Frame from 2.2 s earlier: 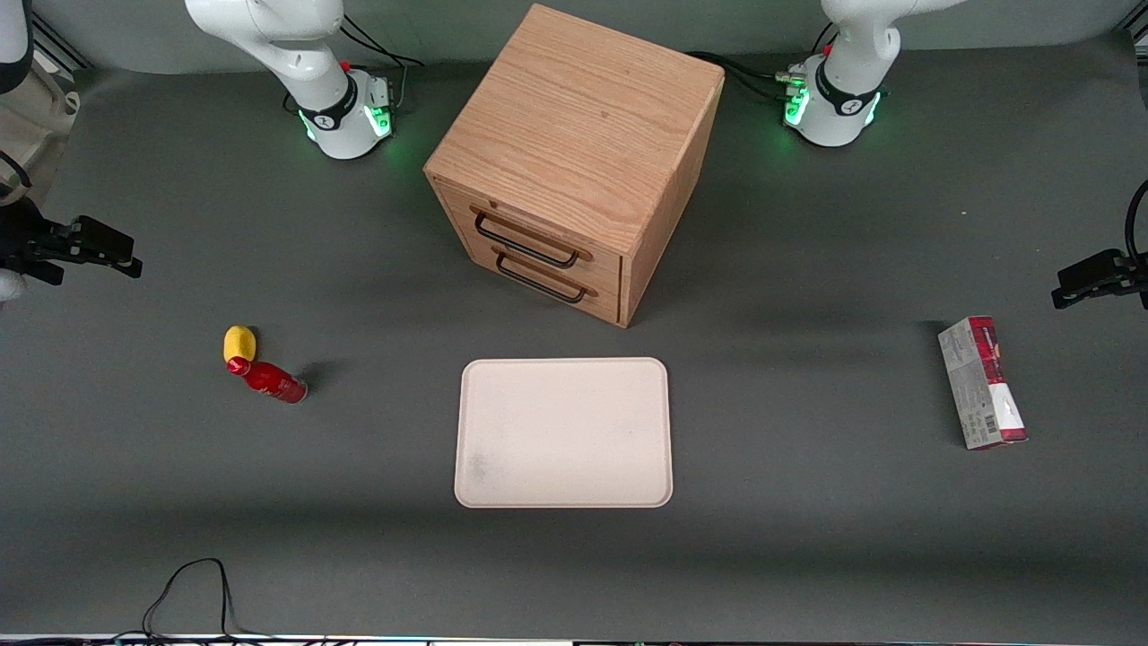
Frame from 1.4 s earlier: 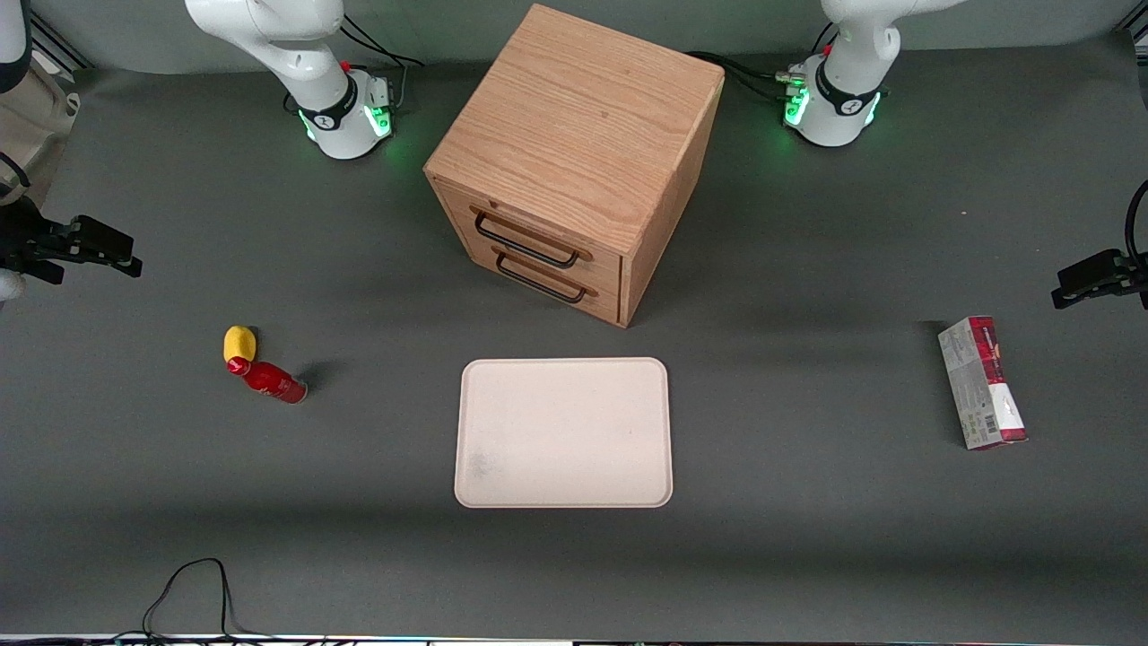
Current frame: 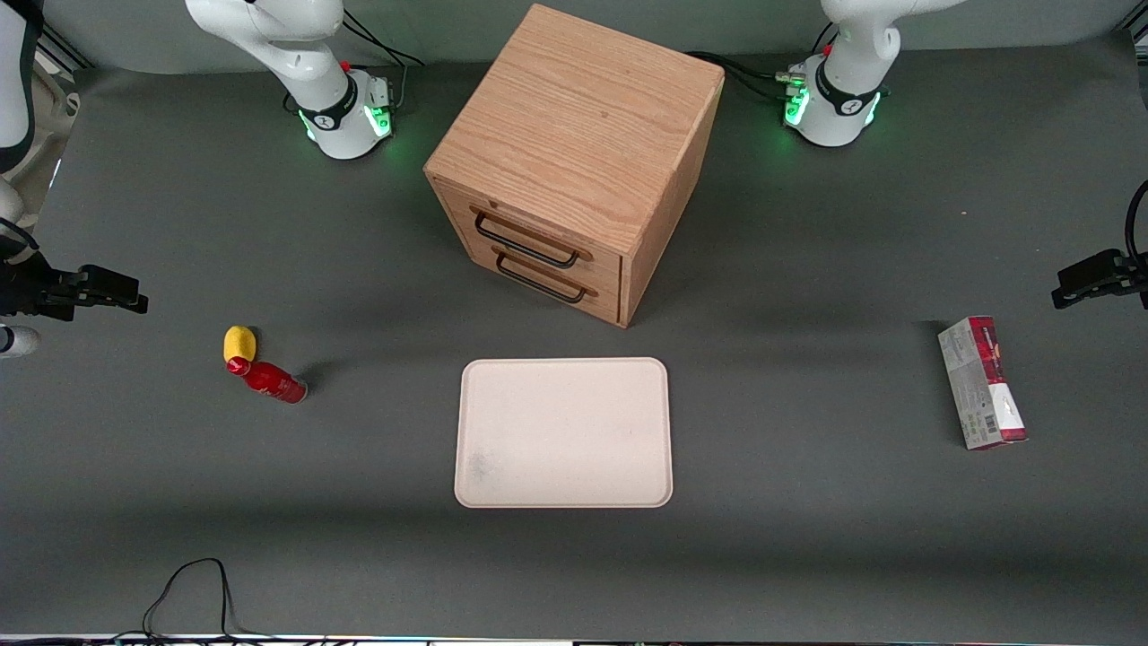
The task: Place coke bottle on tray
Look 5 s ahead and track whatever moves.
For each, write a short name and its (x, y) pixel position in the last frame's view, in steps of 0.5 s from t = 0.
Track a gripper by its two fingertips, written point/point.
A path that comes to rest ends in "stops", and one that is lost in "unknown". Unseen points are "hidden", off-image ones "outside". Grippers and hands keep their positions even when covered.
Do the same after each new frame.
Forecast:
red coke bottle: (269, 380) (269, 380) (269, 380) (269, 380) (269, 380) (269, 380) (266, 381) (257, 382) (220, 366) (181, 349) (243, 349)
gripper: (76, 313)/(143, 306) (94, 334)/(158, 327) (155, 363)/(212, 356) (193, 375)/(246, 369) (219, 376)/(269, 370) (225, 374)/(270, 369) (242, 375)/(259, 373) (230, 376)/(247, 374) (145, 357)/(166, 355) (80, 321)/(104, 318) (196, 340)/(221, 335)

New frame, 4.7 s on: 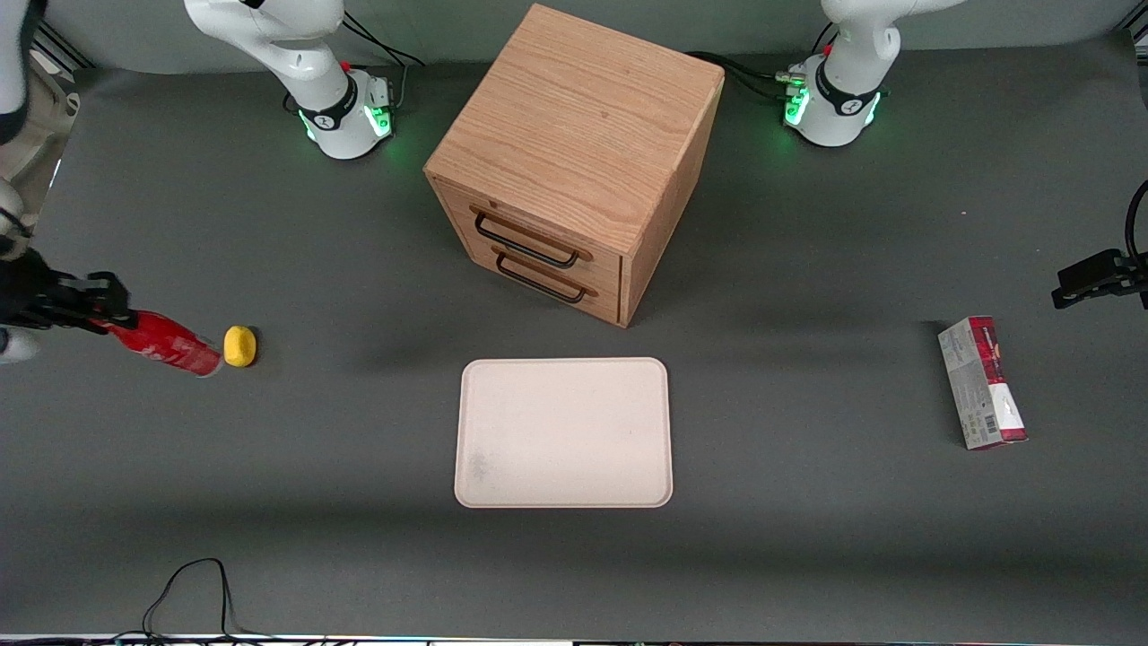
red coke bottle: (163, 341) (314, 357) (417, 360) (461, 417) (468, 437) (471, 453) stops
gripper: (110, 327)/(134, 323) (278, 343)/(302, 340) (393, 336)/(416, 335) (433, 401)/(453, 400) (445, 433)/(464, 431) (451, 445)/(470, 443) (434, 446)/(483, 441) (394, 402)/(456, 396) (302, 305)/(376, 299) (141, 281)/(215, 281) (105, 264)/(175, 266)

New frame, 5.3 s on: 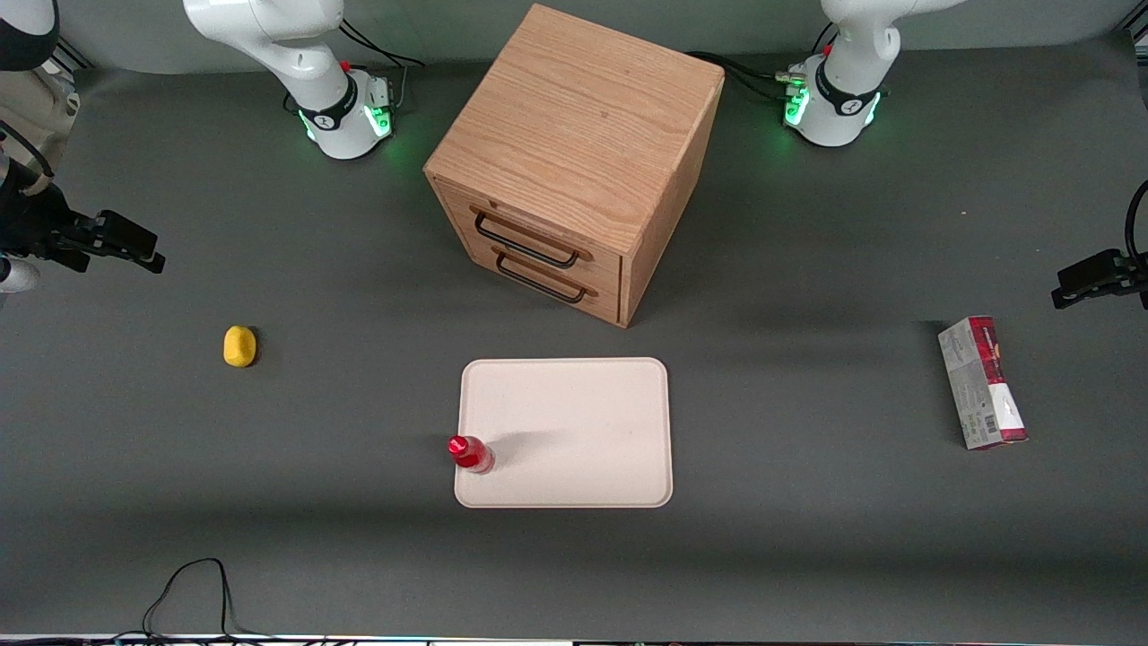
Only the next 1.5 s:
gripper: (91, 266)/(160, 267) (68, 272)/(137, 272) stops

